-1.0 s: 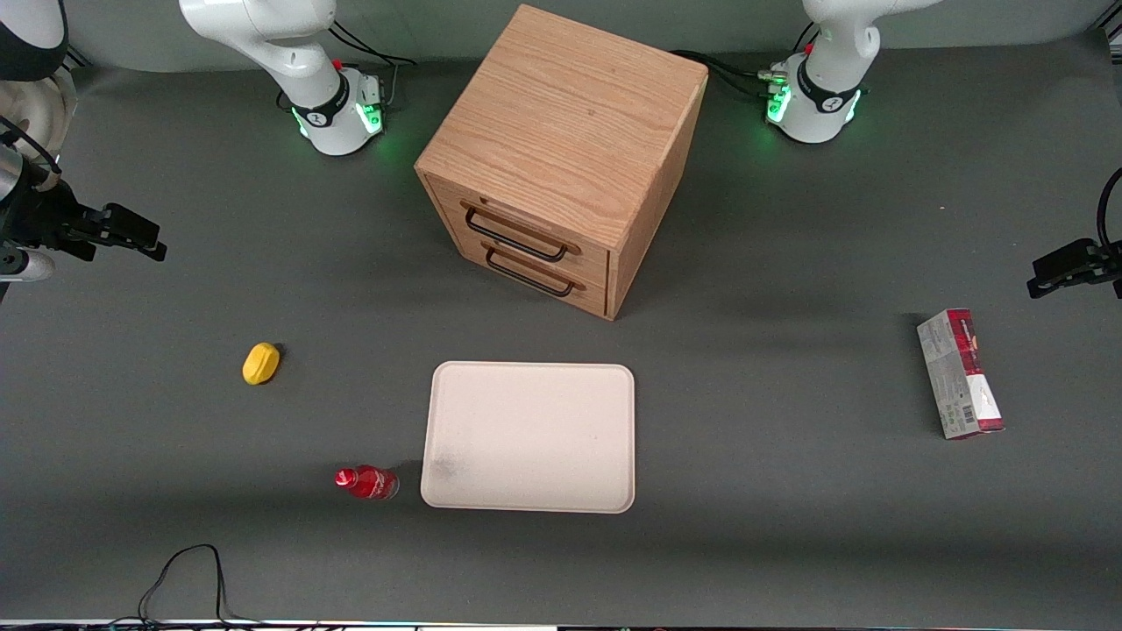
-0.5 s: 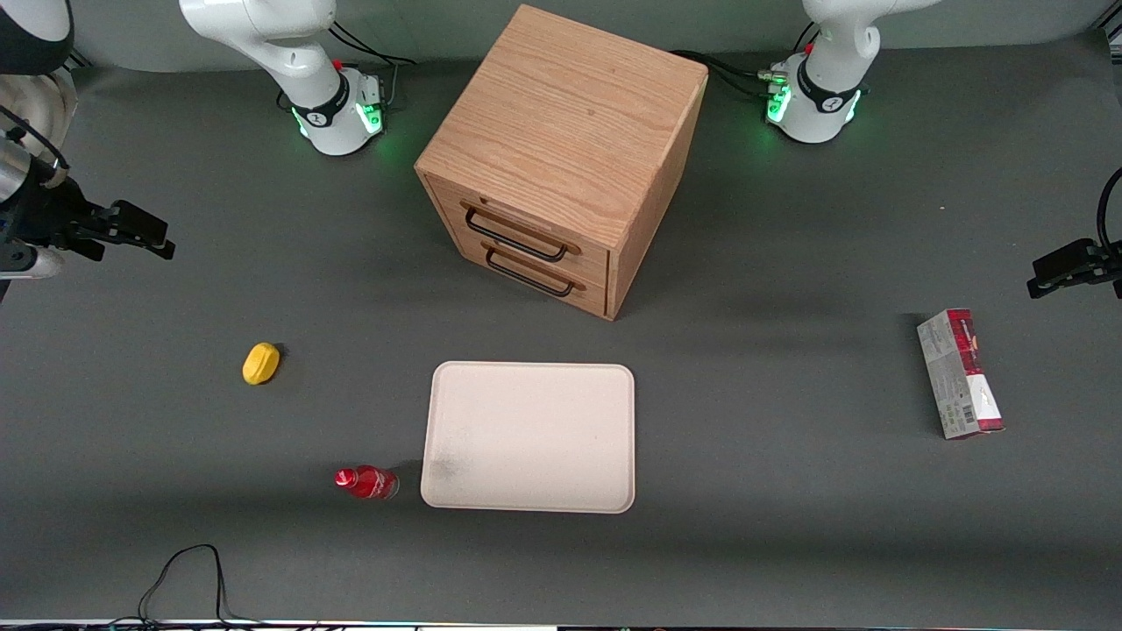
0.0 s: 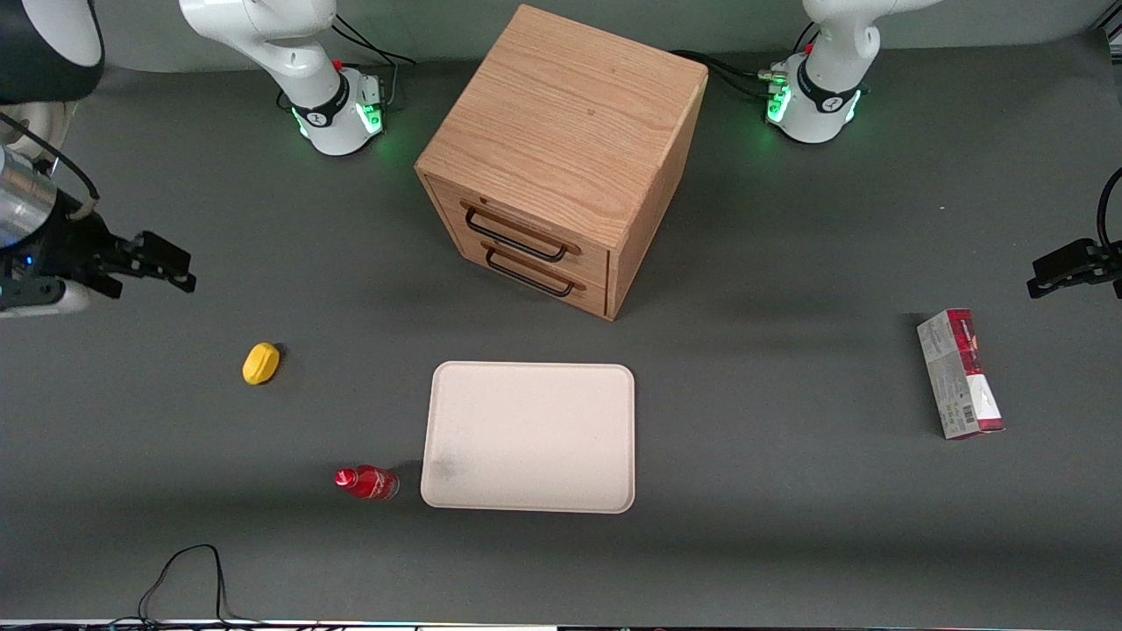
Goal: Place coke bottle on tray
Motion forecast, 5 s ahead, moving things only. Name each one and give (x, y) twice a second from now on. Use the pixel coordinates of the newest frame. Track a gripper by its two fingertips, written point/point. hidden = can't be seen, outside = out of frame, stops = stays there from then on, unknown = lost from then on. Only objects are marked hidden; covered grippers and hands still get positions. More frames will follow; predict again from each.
red coke bottle: (368, 482) (368, 482) (368, 482) (368, 482) (368, 482) (367, 482) (349, 481) (382, 449) (423, 452) (436, 457) (440, 459)
gripper: (123, 292)/(191, 286) (206, 397)/(270, 387) (280, 462)/(336, 452) (321, 484)/(374, 471) (330, 485)/(378, 473) (347, 479)/(367, 476) (312, 473)/(335, 471) (343, 435)/(367, 437) (401, 440)/(423, 441) (416, 450)/(437, 452) (406, 459)/(444, 461)

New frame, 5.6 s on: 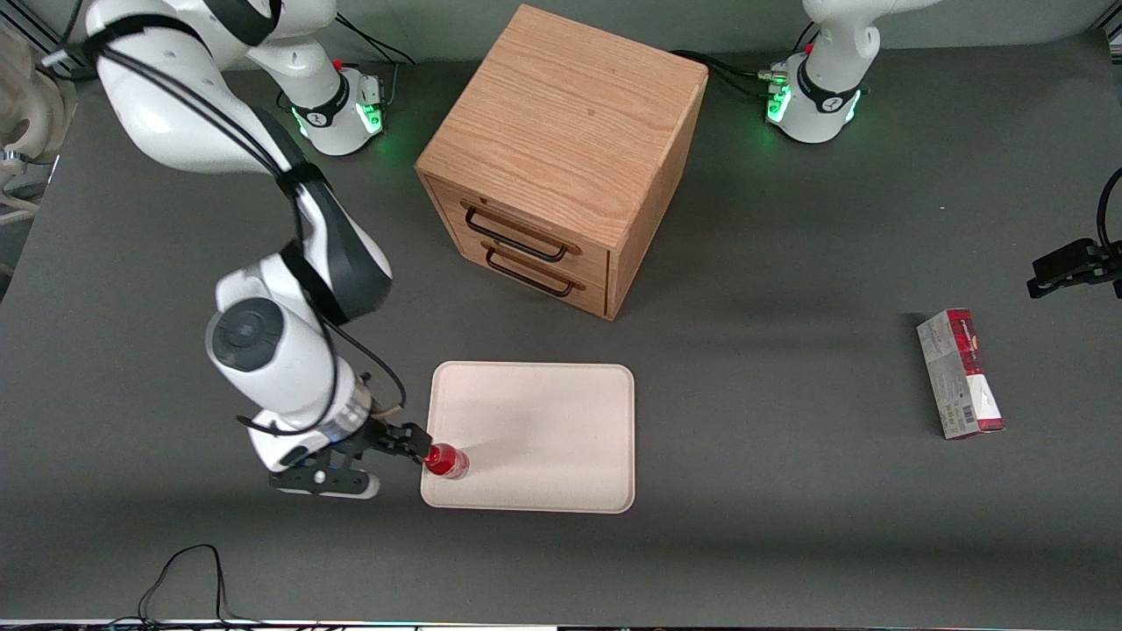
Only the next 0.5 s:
gripper: (365, 455)/(421, 459) (206, 362)/(271, 359)

